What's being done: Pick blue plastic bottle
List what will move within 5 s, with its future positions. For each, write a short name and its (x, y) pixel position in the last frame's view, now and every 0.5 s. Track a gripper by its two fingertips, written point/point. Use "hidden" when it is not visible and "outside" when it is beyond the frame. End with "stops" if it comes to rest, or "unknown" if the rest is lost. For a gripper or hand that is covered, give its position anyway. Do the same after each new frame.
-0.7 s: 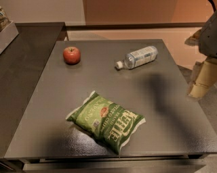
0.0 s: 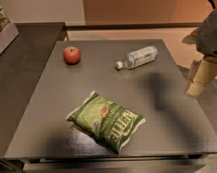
blue-labeled clear plastic bottle: (138, 58) (138, 58) (138, 58) (138, 58) (138, 58) (138, 58) (138, 58) (138, 58) (138, 57) (137, 54) (137, 47)
robot gripper: (190, 97)/(184, 41) (176, 90)/(170, 39) (162, 84)/(155, 38) (151, 78)/(143, 36) (145, 73)/(135, 36) (141, 71)/(130, 38) (140, 72)/(127, 40) (141, 72)/(127, 45) (138, 69)/(129, 50) (136, 64)/(131, 50) (135, 58)/(130, 43)

